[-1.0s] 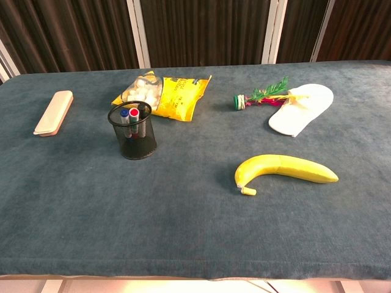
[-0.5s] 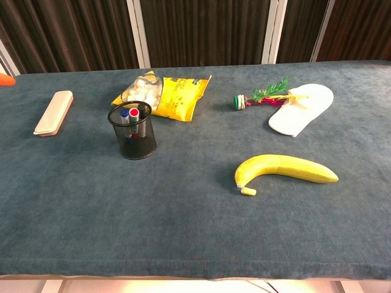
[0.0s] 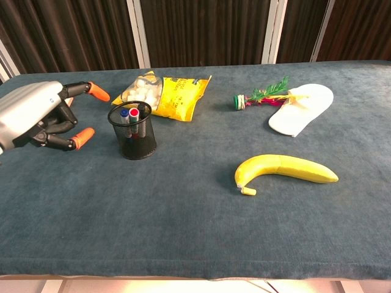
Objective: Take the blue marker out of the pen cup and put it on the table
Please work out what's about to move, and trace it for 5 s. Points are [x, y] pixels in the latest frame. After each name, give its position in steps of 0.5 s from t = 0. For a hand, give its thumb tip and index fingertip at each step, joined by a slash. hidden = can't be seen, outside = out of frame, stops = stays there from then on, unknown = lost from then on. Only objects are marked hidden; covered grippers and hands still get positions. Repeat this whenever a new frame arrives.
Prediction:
blue-capped white marker: [128, 129] [128, 129] [128, 129] [125, 121] [106, 82] [62, 93] [46, 136] [52, 162] [57, 169] [62, 173] [62, 173]
left robot hand with orange fingertips: [93, 131]/[108, 99] [116, 128]/[127, 101] [126, 124]/[131, 109] [125, 113]/[127, 101] [101, 74]/[105, 63] [50, 81]/[57, 73] [31, 121]/[40, 114] [39, 145]/[48, 143] [46, 156]/[55, 150] [36, 141]/[48, 116] [21, 104]/[35, 68]

